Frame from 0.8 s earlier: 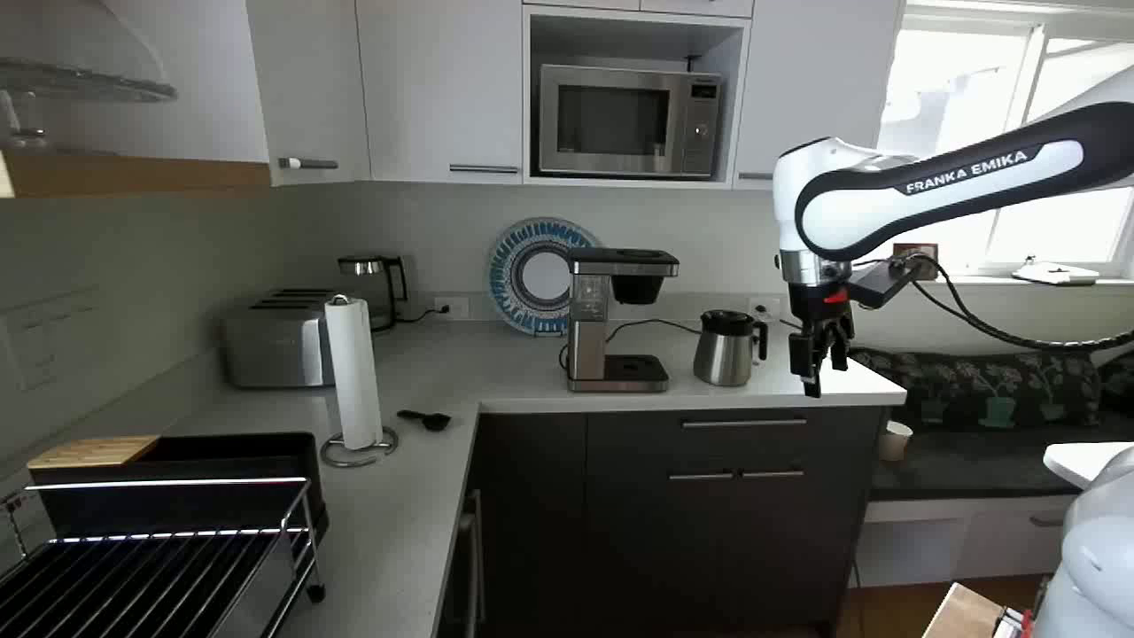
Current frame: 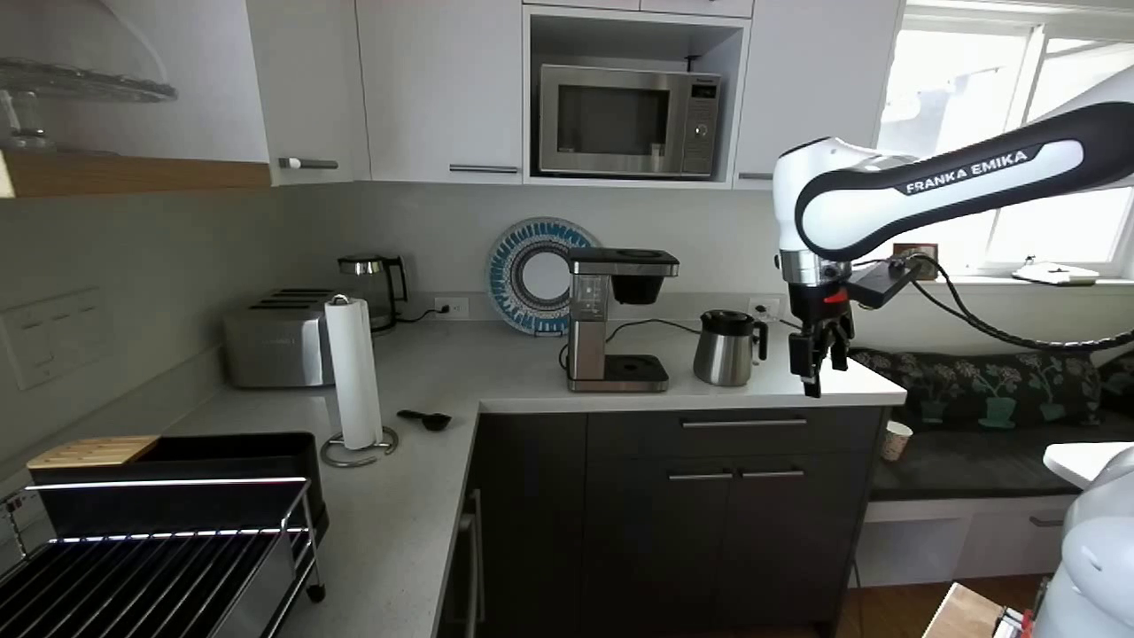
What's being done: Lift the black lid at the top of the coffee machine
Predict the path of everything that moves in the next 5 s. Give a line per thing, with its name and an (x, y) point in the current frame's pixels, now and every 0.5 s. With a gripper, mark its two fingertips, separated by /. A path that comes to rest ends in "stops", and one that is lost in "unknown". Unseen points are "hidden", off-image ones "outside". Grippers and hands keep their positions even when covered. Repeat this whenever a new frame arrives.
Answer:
black coffee machine lid: (638, 255) (638, 255) (638, 255) (638, 255) (638, 255) (638, 255) (638, 255) (637, 248) (636, 240) (633, 233) (620, 222)
gripper: (840, 370)/(816, 394) (807, 316)/(775, 329) (765, 280)/(729, 271) (729, 265)/(698, 246) (724, 263)/(693, 244) (693, 263)/(668, 241) (676, 262)/(654, 239) (673, 258)/(653, 234) (669, 235)/(651, 209) (656, 219)/(641, 189) (636, 205)/(624, 171)

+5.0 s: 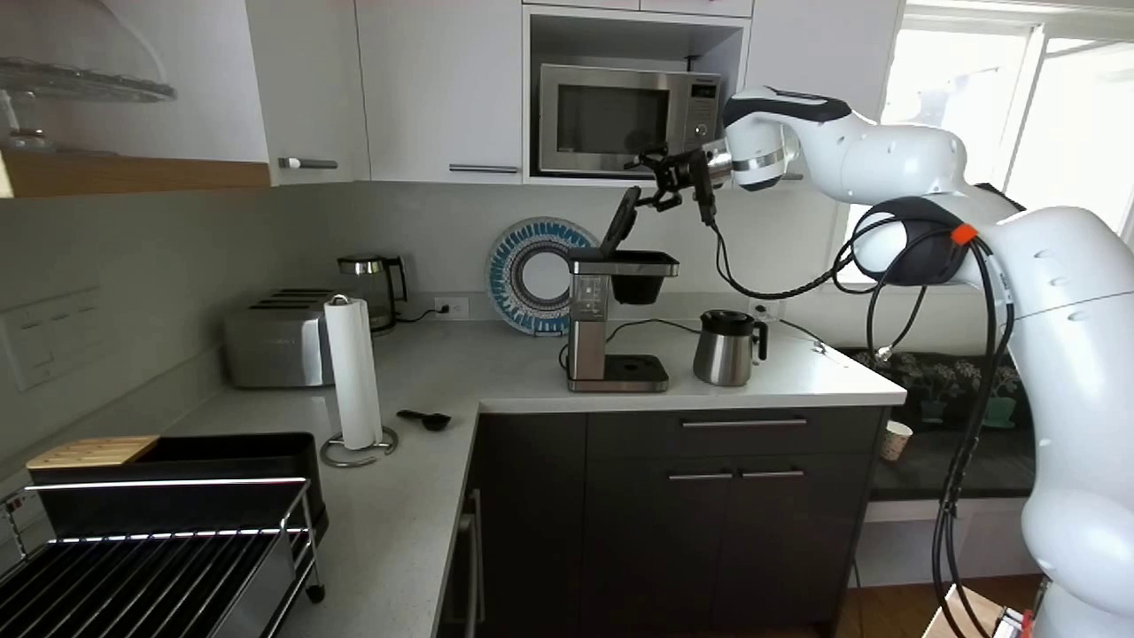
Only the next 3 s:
black coffee machine lid: (620, 222) (603, 217) stops
gripper: (636, 205)/(624, 171) (607, 200)/(599, 163) (596, 204)/(587, 167) (631, 199)/(613, 168) (686, 202)/(656, 181) (733, 235)/(696, 225) (775, 223)/(738, 226)

